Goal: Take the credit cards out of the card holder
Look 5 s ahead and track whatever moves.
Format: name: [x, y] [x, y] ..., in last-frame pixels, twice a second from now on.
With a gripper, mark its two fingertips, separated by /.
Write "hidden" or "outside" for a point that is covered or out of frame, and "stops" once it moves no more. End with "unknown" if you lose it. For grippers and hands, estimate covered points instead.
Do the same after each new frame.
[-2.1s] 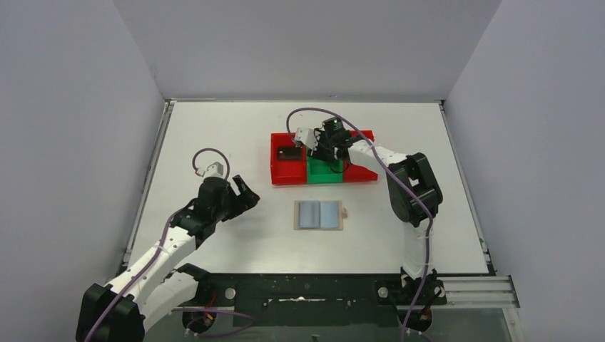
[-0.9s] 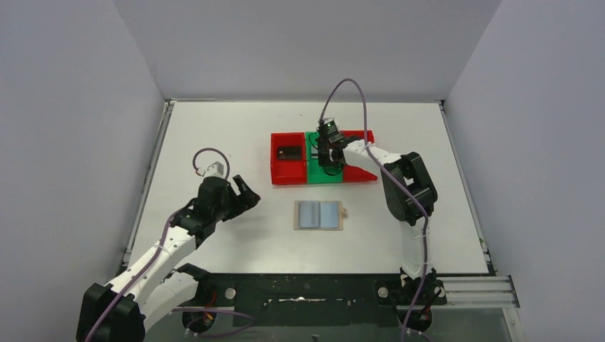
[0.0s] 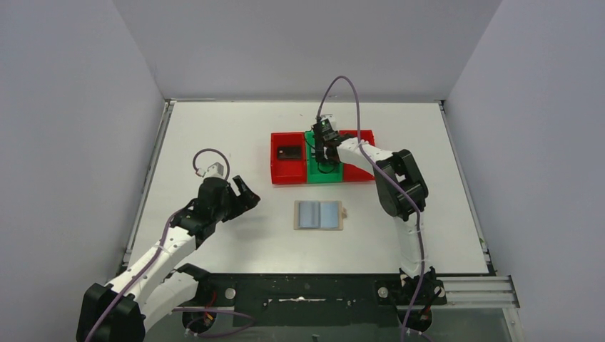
robot's left gripper: [239, 207]/[257, 198] [241, 207]/[258, 199] [240, 204]/[257, 196] [238, 203]/[255, 194] [238, 203]/[255, 194] [244, 203]/[259, 195] [282, 202]/[297, 200] [309, 206]/[322, 205] [319, 215]/[327, 213] [329, 213]/[336, 210] [322, 212]/[332, 212]
robot's right gripper: [323, 159]/[324, 158] [316, 154]/[324, 154] [299, 193]/[322, 190] [304, 206]/[324, 204] [305, 208]/[319, 207] [314, 205]/[318, 205] [320, 205]/[322, 205] [322, 204]/[325, 206] [322, 202]/[326, 205] [339, 190]/[349, 197] [356, 185]/[367, 193]

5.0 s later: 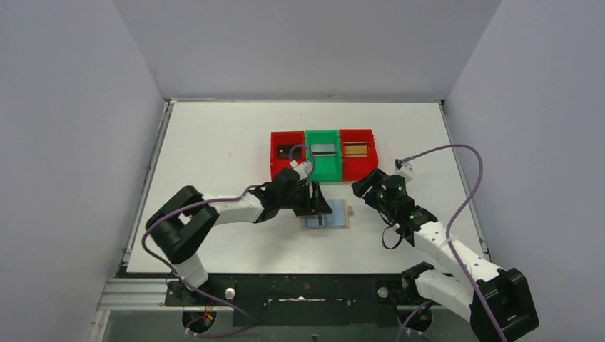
robot's left gripper: [319, 211]/[329, 211] [279, 201]/[291, 197] [293, 206]/[302, 205] [308, 210]/[313, 210] stops
robot's right gripper: [355, 186]/[366, 193] [324, 201]/[334, 205] [319, 206]/[324, 208] [322, 209]/[325, 211] stops

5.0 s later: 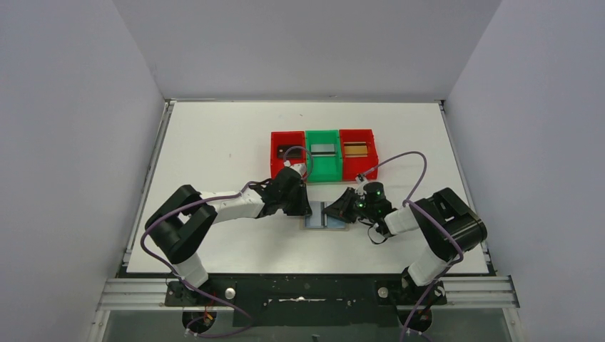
silver card with black stripe: [320, 214] [323, 213] [327, 209] [331, 196] [339, 175] [342, 156] [333, 146] [322, 147] hidden hidden hidden
robot's left gripper: [307, 212]/[309, 213] [307, 212]/[309, 212] [306, 213]/[308, 213] [297, 209]/[308, 209] [271, 197]/[288, 194] [250, 198]/[267, 191] [246, 200]/[263, 192] [241, 198]/[257, 190] [240, 201]/[256, 193] stops
robot's right gripper: [325, 212]/[325, 212] [330, 208]/[330, 208] [334, 206]/[334, 206] [336, 198]/[336, 198] [346, 174]/[346, 174] [349, 155]/[349, 155] [345, 137]/[345, 137] [327, 148]/[327, 148] stops

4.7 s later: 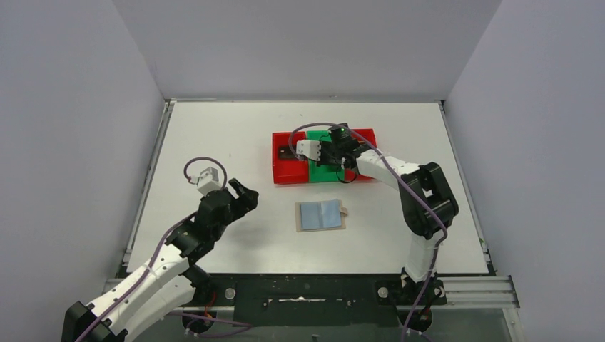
robot's right gripper: [325, 153]/[325, 153] [325, 149]/[325, 149] [326, 149]/[326, 148] [327, 156]/[327, 150] [323, 141]/[328, 131] [347, 136]/[371, 139] [326, 184]/[350, 190] [313, 194]/[336, 195] [303, 207]/[322, 206] [304, 210]/[321, 209] [310, 209]/[316, 208]

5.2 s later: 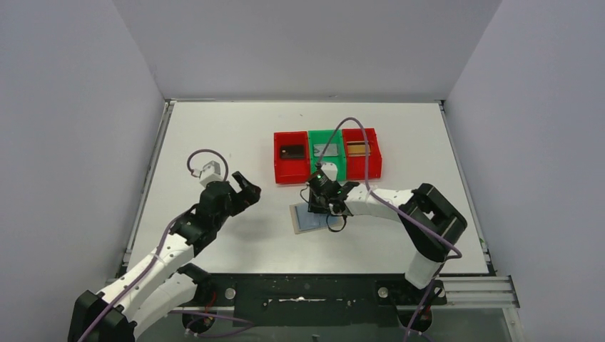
robot's left gripper: [237, 199]/[258, 189] [254, 201]/[272, 194] [247, 197]/[265, 189] [246, 198]/[265, 190] [247, 198]/[266, 191] [274, 202]/[289, 198] [302, 211]/[314, 209] [308, 206]/[320, 204] [308, 208]/[320, 205] [308, 213]/[318, 208] [311, 213]/[320, 209]

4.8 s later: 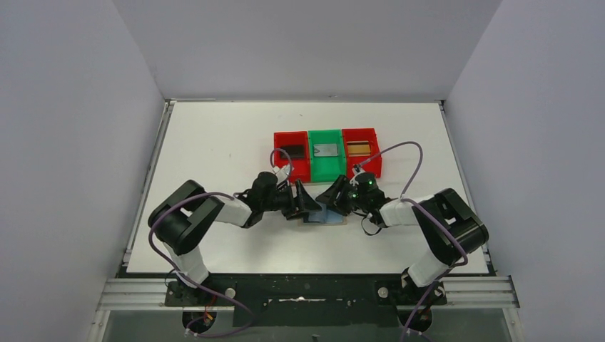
robot's left gripper: [310, 213]/[320, 208] [313, 213]/[322, 209] [320, 207]/[328, 203] [335, 201]/[343, 199] [296, 180]/[308, 177] [250, 185]/[264, 178] [248, 194]/[263, 187] [252, 198]/[267, 192] [294, 194]/[308, 192] [309, 203]/[320, 200] [316, 208]/[327, 204]
robot's right gripper: [319, 199]/[325, 204] [322, 199]/[330, 205] [335, 193]/[343, 199] [351, 194]/[360, 201] [332, 193]/[344, 198] [312, 203]/[331, 204] [309, 203]/[327, 203] [315, 201]/[322, 201] [321, 199]/[325, 200] [325, 198]/[328, 200] [326, 198]/[329, 200]

